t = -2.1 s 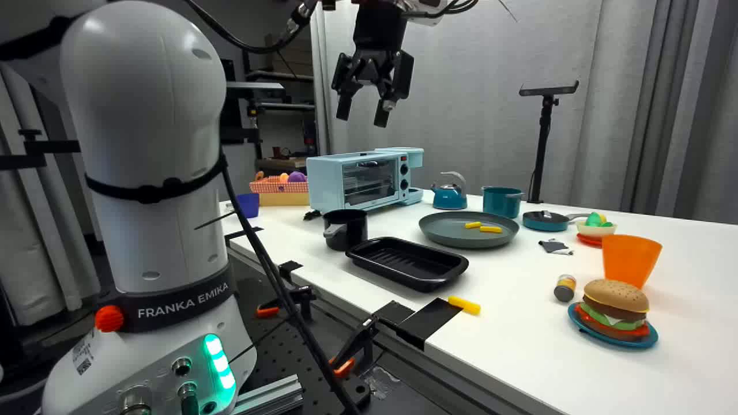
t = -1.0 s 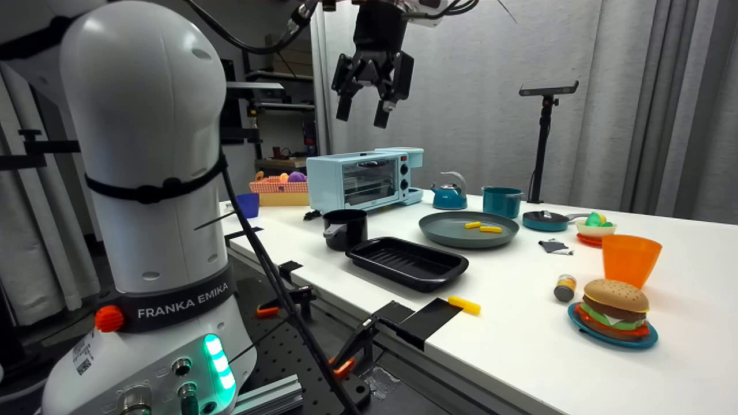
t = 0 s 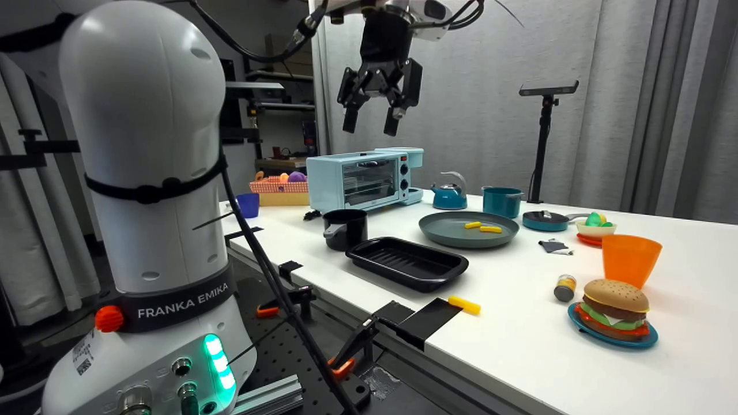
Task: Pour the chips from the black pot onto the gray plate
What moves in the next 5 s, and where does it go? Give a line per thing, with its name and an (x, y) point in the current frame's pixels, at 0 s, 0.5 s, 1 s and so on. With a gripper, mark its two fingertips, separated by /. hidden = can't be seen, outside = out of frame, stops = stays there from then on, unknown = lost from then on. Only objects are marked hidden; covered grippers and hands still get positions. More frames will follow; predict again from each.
gripper: (389, 134)/(351, 132) (388, 154)/(347, 156) (383, 183)/(342, 184) (374, 202)/(333, 201) (371, 203)/(328, 204) (372, 201)/(332, 203) (372, 209)/(334, 209) (369, 216)/(332, 216) (362, 222)/(326, 221) (359, 229)/(324, 227) (358, 236)/(323, 234)

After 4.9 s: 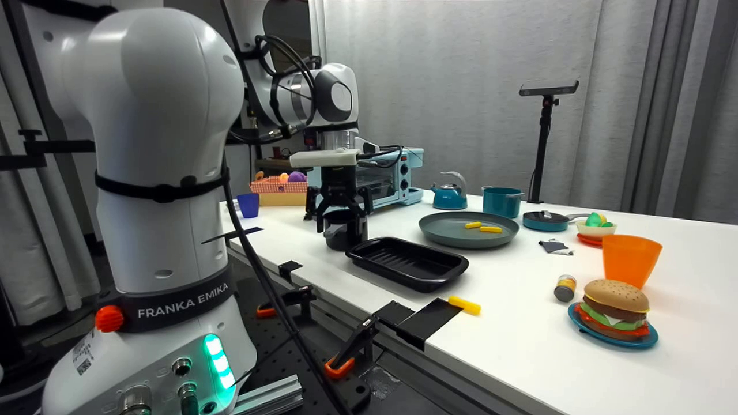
black pot: (345, 229) (347, 229) (355, 228) (363, 216) (390, 193) (424, 175) (456, 163) (483, 165) (502, 172) (510, 176) (514, 176)
gripper: (358, 234)/(323, 232) (352, 242)/(331, 241) (348, 242)/(338, 242) (355, 231)/(345, 231) (377, 202)/(367, 203) (409, 181)/(398, 182) (447, 174)/(436, 175) (476, 176)/(464, 178) (499, 178)/(486, 182) (500, 191)/(488, 196) (506, 182)/(495, 189)

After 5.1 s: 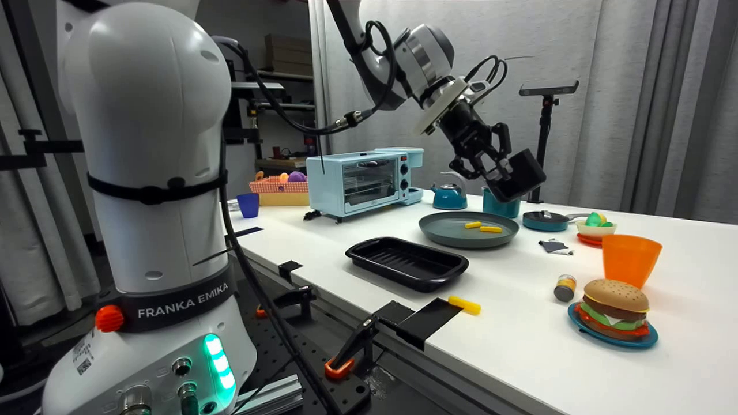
black pot: (515, 176) (522, 179) (524, 181) (512, 178) (503, 180) (504, 171) (505, 163) (523, 139) (548, 114) (549, 109) (541, 111)
yellow chip: hidden hidden hidden hidden hidden hidden hidden hidden (466, 233) (453, 232) (436, 231)
yellow chip: hidden hidden hidden hidden hidden hidden hidden hidden (499, 224) (478, 227) (448, 232)
gripper: (509, 179)/(498, 186) (520, 180)/(510, 189) (522, 176)/(514, 187) (508, 172)/(502, 183) (496, 171)/(493, 183) (497, 161)/(495, 173) (497, 150)/(496, 162) (508, 126)/(510, 139) (545, 91)/(548, 105) (536, 92)/(539, 104) (533, 93)/(536, 105)

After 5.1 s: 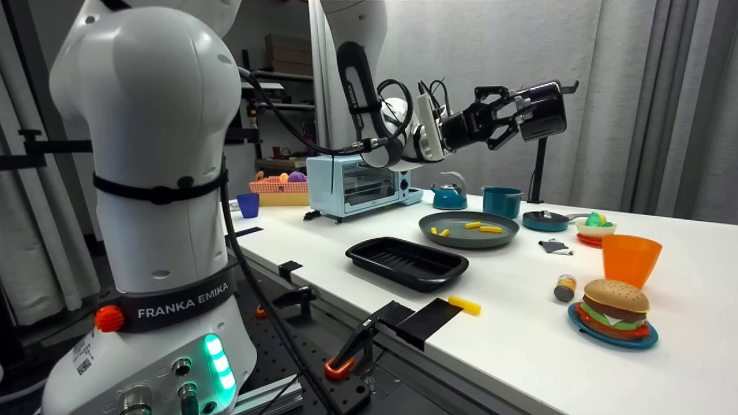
black pot: (540, 111) (535, 102) (525, 111) (496, 140) (466, 167) (440, 182) (413, 192) (396, 194) (388, 195) (386, 198) (382, 210)
gripper: (532, 92)/(535, 105) (522, 91)/(522, 105) (512, 112)/(509, 125) (477, 154)/(471, 163) (454, 178)/(446, 185) (432, 188)/(424, 194) (411, 195)/(402, 201) (394, 197)/(385, 203) (387, 198)/(378, 202) (387, 203)/(378, 207) (384, 217)/(374, 220)

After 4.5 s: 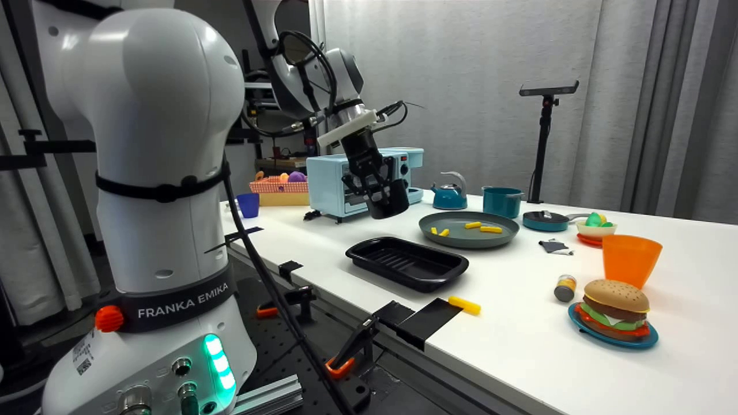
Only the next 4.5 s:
black pot: (386, 198) (382, 211) (379, 218) stops
gripper: (387, 204)/(378, 207) (384, 218)/(374, 221) (381, 224)/(371, 227) (379, 224)/(370, 227) (387, 218)/(360, 225) (390, 213)/(357, 222) (393, 193)/(361, 202) (407, 161)/(375, 171) (426, 146)/(393, 157) (434, 146)/(400, 158)

